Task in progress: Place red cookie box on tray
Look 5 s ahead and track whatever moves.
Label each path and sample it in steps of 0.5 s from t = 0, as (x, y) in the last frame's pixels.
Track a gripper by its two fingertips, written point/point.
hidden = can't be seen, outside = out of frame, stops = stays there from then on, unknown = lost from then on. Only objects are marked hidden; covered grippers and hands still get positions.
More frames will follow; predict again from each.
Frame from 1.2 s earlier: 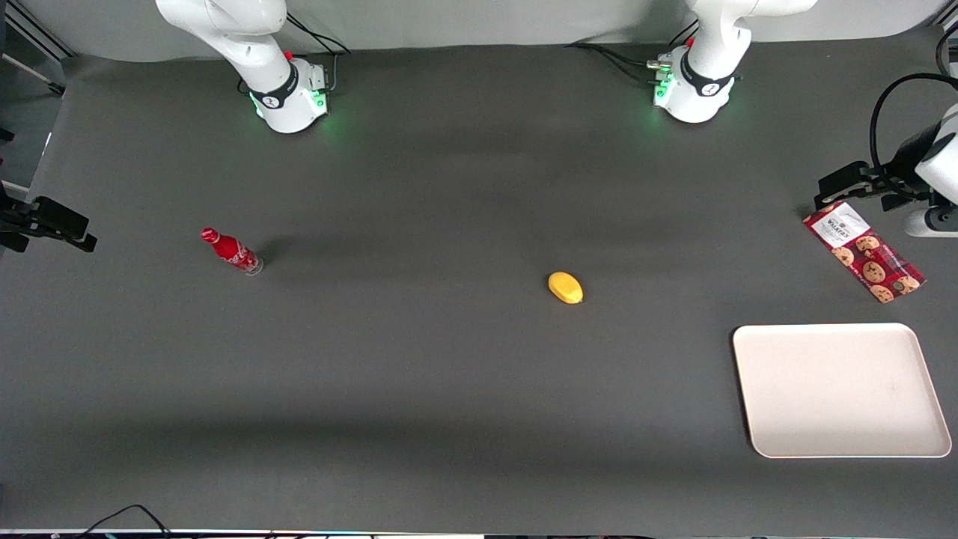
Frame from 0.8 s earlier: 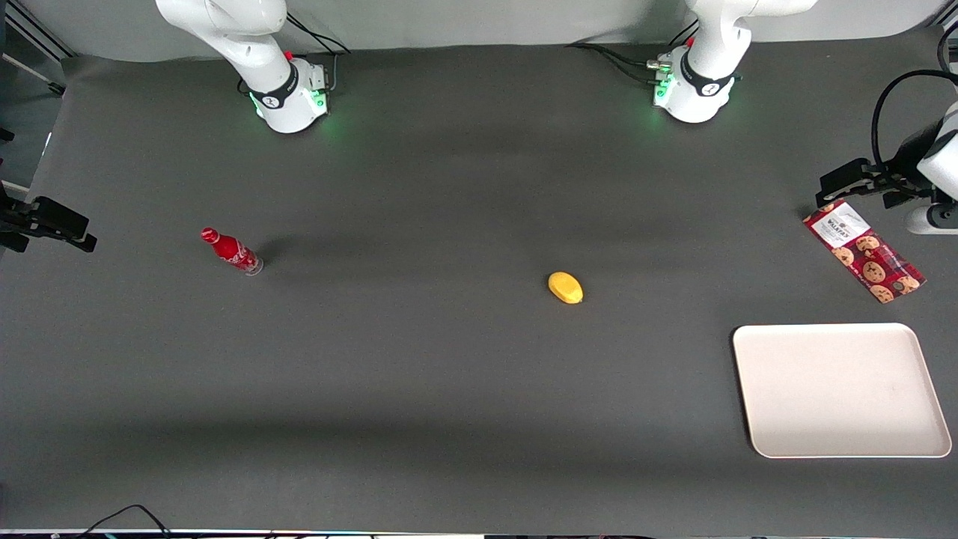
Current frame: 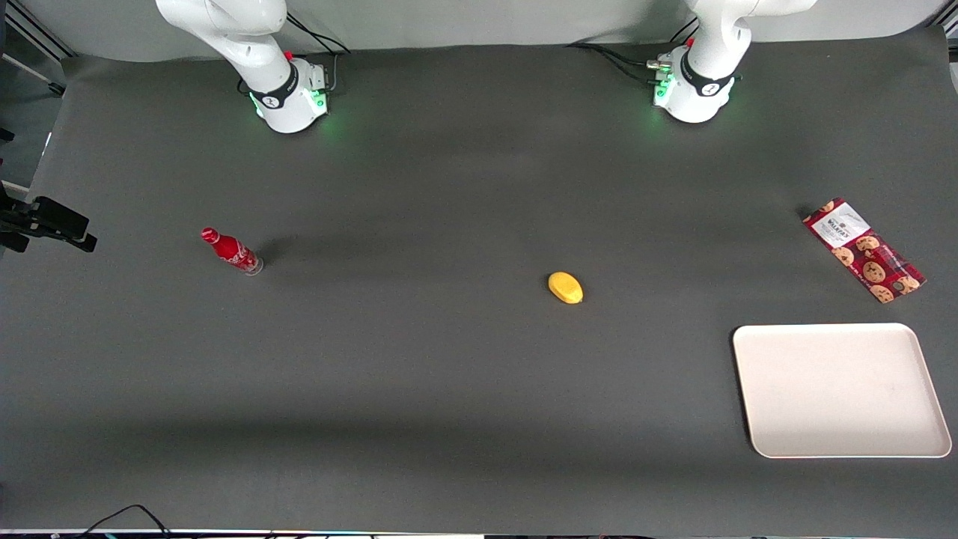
red cookie box: (864, 252) (864, 252) (864, 252) (864, 252) (868, 253) (889, 262) (938, 286) (957, 326) (949, 358) (932, 377) (921, 391)
gripper: outside outside (888, 256)/(927, 238) (852, 253)/(885, 238) (855, 252)/(868, 247) (877, 264)/(880, 262) outside outside (938, 380)/(942, 381) (918, 388)/(923, 388) (904, 382)/(949, 385)

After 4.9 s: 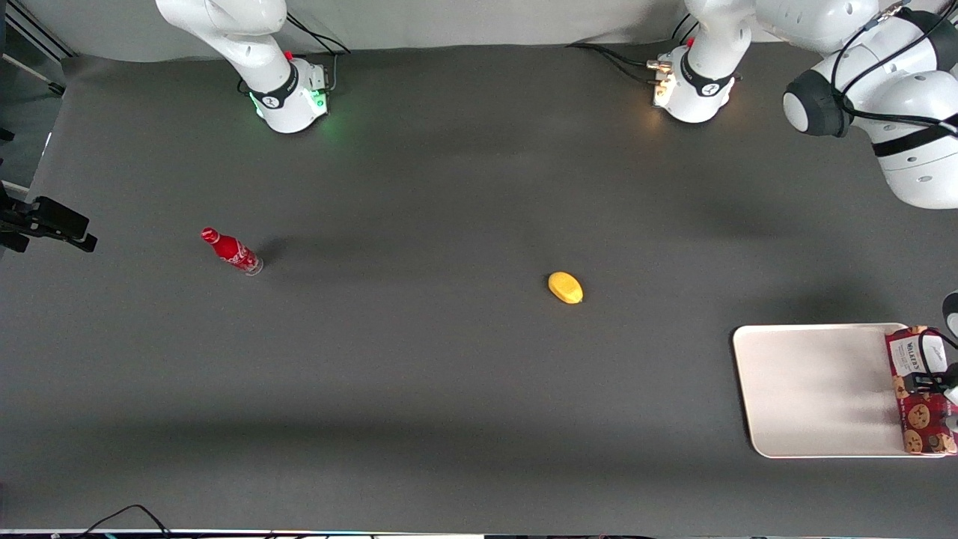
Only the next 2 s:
gripper: (906, 387)/(941, 389) outside outside (846, 185)/(908, 187) (804, 175)/(861, 176)

